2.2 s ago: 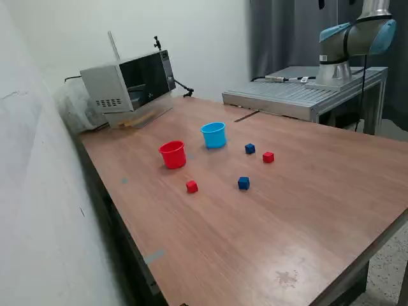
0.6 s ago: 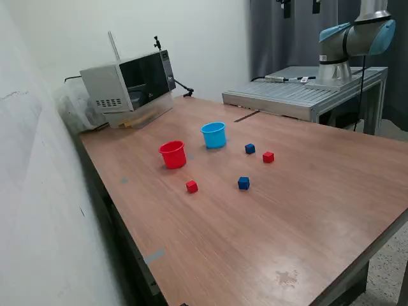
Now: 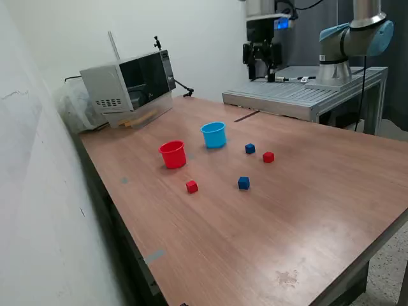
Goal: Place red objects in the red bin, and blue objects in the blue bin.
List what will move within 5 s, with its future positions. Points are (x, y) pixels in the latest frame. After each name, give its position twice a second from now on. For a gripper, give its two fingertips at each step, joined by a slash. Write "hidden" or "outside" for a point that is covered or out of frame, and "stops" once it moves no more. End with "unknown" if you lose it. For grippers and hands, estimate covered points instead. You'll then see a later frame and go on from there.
blue cube: (250, 149) (250, 149) (250, 149) (250, 149) (249, 146) (247, 132) (244, 119) hidden hidden hidden hidden
gripper: (254, 78)/(272, 81) (242, 112)/(254, 119) (243, 129)/(255, 137) (243, 136)/(257, 144) (244, 141)/(259, 149) (251, 148)/(251, 148) (247, 120)/(247, 120) (226, 106)/(226, 106) (215, 114)/(215, 114) (210, 103)/(219, 109) (235, 62)/(256, 63)

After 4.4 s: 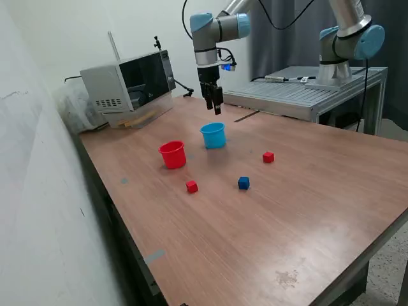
blue cube: (244, 183) (244, 183) (244, 183) (244, 183) (244, 183) (244, 183) (244, 183) (244, 183) (246, 183) (246, 170) (232, 138)
gripper: (212, 110)/(217, 113) (228, 71)/(245, 73) (249, 49)/(281, 47) (230, 111)/(262, 112) (231, 161)/(260, 164) (233, 173)/(262, 176) (232, 177)/(261, 181) (231, 178)/(260, 182) (247, 185)/(247, 185) (246, 176)/(246, 176) (236, 133)/(236, 133)

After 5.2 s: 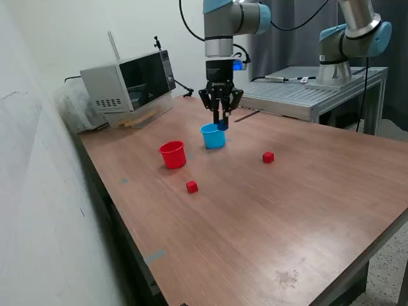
blue cube: (222, 125) (201, 119) (209, 122) hidden hidden hidden hidden hidden hidden hidden hidden
gripper: (221, 124)/(221, 124) (200, 118)/(200, 118) (207, 122)/(207, 122) (210, 122)/(210, 122) (213, 95)/(232, 96) (249, 61)/(277, 60) (267, 77)/(295, 74) (263, 128)/(288, 129) (262, 143)/(285, 145) (263, 151)/(286, 154) (260, 154)/(283, 157)

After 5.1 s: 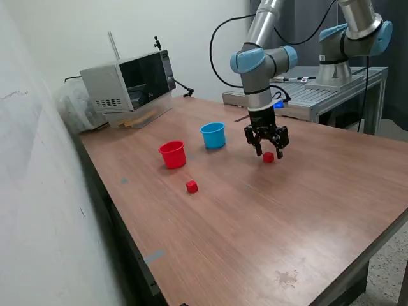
red cube: (268, 157) (268, 155) (264, 117) (216, 109) (179, 124) (173, 136) (172, 142) hidden hidden hidden hidden
gripper: (260, 154)/(283, 157) (270, 157)/(270, 157) (266, 120)/(266, 120) (225, 107)/(225, 107) (175, 126)/(175, 126) (173, 138)/(173, 138) (170, 136)/(170, 136) (169, 127)/(180, 135) (190, 85)/(205, 89) (216, 54)/(238, 54) (214, 71)/(240, 70)

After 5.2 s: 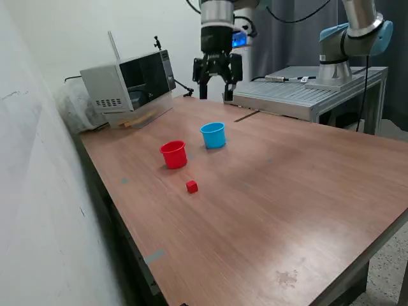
red cube: (192, 187) (192, 187) (192, 187) (192, 187) (192, 187) (192, 187) (191, 187) (188, 158) (185, 130) hidden hidden
gripper: (205, 99)/(228, 100) (193, 152)/(211, 160) (188, 162)/(204, 172) (188, 172)/(204, 182) (186, 175)/(201, 186) (183, 177)/(197, 188) (190, 188)/(190, 188) (188, 171)/(188, 171) (195, 123)/(195, 123) (169, 129)/(169, 129) (167, 138)/(167, 138)

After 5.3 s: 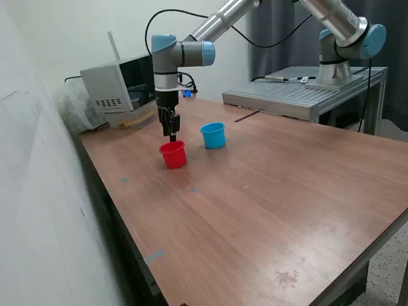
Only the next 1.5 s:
gripper: (170, 140)/(170, 140) (186, 110)/(200, 116) (252, 39)/(273, 38) (289, 10)/(314, 6)

